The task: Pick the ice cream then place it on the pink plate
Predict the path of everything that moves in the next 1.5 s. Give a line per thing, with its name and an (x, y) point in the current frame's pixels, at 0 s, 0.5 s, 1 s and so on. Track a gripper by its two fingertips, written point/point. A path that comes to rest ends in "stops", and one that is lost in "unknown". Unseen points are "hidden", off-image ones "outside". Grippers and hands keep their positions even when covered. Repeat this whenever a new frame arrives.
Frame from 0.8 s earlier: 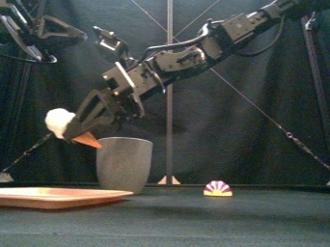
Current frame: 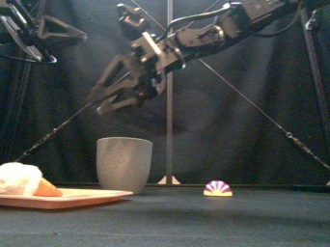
toy vanilla ice cream cone: (25, 181) (49, 180) (38, 180) (36, 180)
right gripper: (89, 103)/(98, 111) (176, 50)/(174, 64) (258, 12)/(246, 32) (256, 3)/(244, 22)

